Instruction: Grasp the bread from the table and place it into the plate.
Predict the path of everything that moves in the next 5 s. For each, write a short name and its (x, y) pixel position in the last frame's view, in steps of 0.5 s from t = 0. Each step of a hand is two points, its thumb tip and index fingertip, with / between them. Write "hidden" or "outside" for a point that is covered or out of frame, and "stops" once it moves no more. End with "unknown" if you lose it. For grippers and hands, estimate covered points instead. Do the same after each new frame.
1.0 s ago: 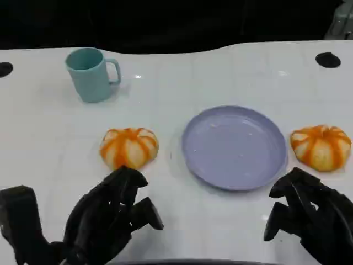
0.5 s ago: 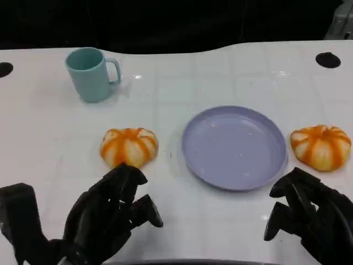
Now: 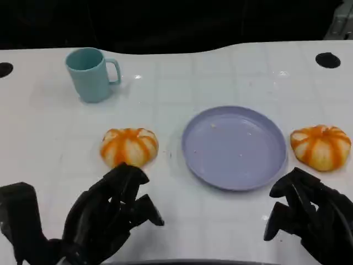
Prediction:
orange-striped bread roll: (129, 149) (129, 149) (129, 149) (129, 149) (129, 149) (129, 149) (130, 148) (132, 144) (137, 129) (167, 107) (206, 95)
left black robot hand: (163, 224)/(148, 181) (164, 174)/(160, 140) (158, 179)/(159, 112) (130, 177)/(153, 111) (122, 170)/(149, 120) (125, 165)/(143, 127) (126, 163)/(141, 133) (128, 159)/(140, 132) (132, 148)/(142, 118) (158, 128)/(170, 96) (194, 116)/(209, 85)

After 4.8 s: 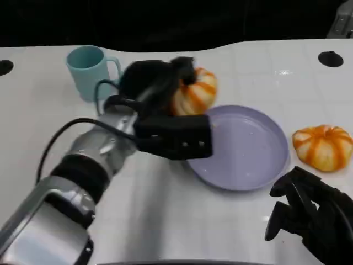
orange-striped bread roll: (189, 93) (232, 99) (239, 124) (240, 142) (229, 146) stops
left black robot hand: (178, 114)/(190, 82) (220, 119)/(236, 90) (226, 141)/(243, 113) (226, 155)/(241, 124) (224, 154)/(243, 107) (225, 124)/(236, 86) (216, 115)/(216, 79) (190, 149)/(176, 108) (170, 185)/(149, 144) (165, 198)/(144, 157) (161, 211)/(140, 170)

